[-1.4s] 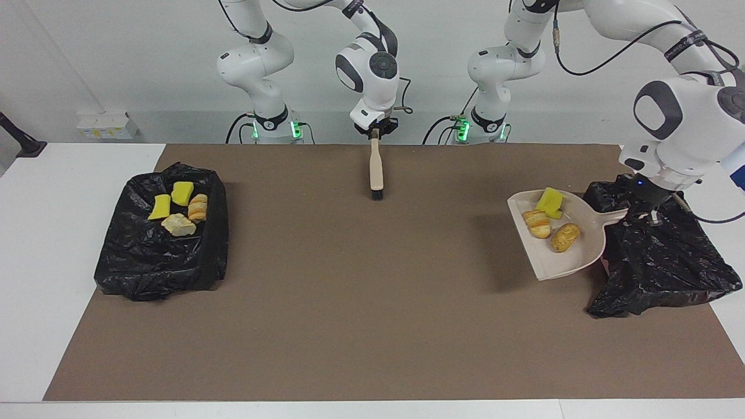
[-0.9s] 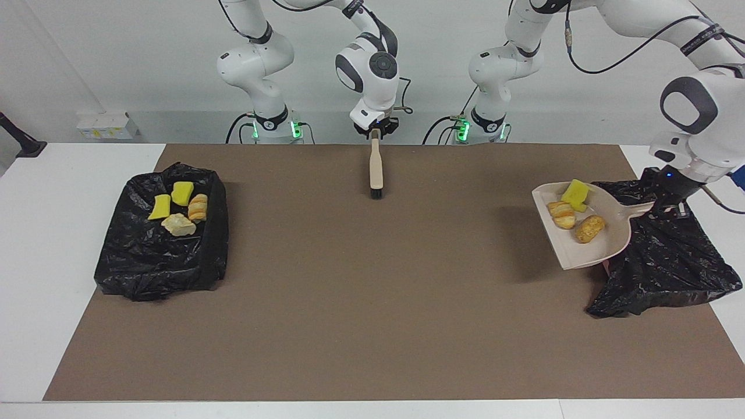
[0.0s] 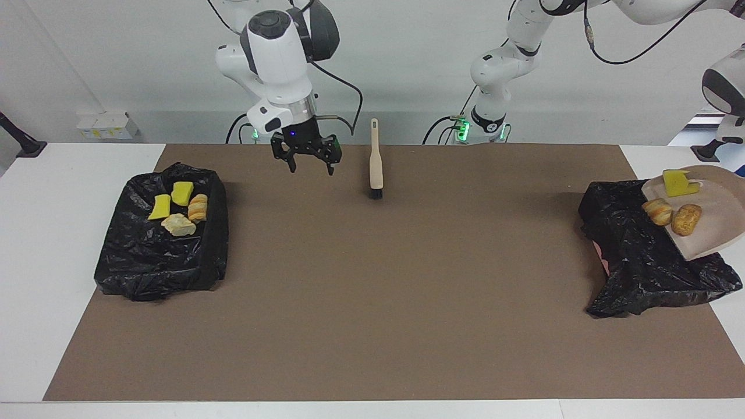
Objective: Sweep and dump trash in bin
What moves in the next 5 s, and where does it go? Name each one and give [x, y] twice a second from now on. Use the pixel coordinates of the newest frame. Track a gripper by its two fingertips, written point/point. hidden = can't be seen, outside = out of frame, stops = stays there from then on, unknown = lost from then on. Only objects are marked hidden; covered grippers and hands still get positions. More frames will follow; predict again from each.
beige dustpan: [708, 211] [714, 213] [696, 215] [648, 232] [585, 240] [512, 240] [440, 237] [395, 255] [386, 258] stops
yellow sponge piece: [679, 183] [643, 202] hidden [653, 204] stops
pale striped pastry: [658, 212] [631, 230] [632, 230] hidden [632, 230] stops
brown bread roll: [687, 219] [659, 243] [659, 243] hidden [659, 243] stops
robot's left gripper: outside outside outside [694, 182]/[707, 191] [617, 191]/[631, 198] [528, 185]/[541, 190] [452, 185]/[464, 188] [398, 209]/[409, 211] [382, 212]/[402, 217] [410, 222]/[442, 225] [476, 233]/[510, 238]
robot's right gripper: [294, 170]/[329, 173] [247, 145]/[288, 150] [234, 144]/[275, 150] [226, 141]/[266, 148] [204, 142]/[245, 147] stops

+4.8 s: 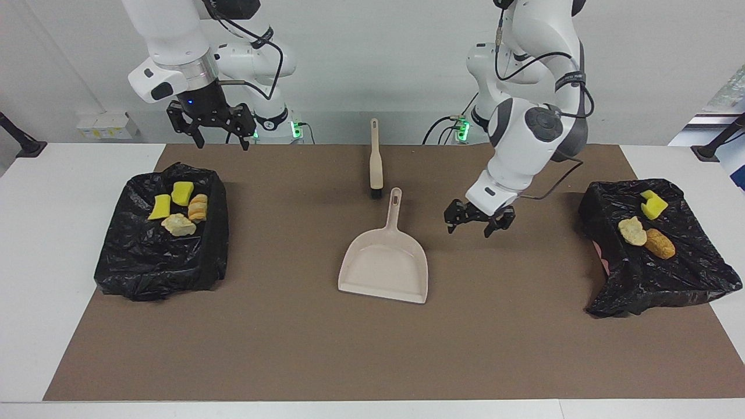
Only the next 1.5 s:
robot's left gripper: [448, 231]/[481, 234] [523, 227]/[561, 230] [580, 195]/[615, 194] [589, 167]/[626, 164]

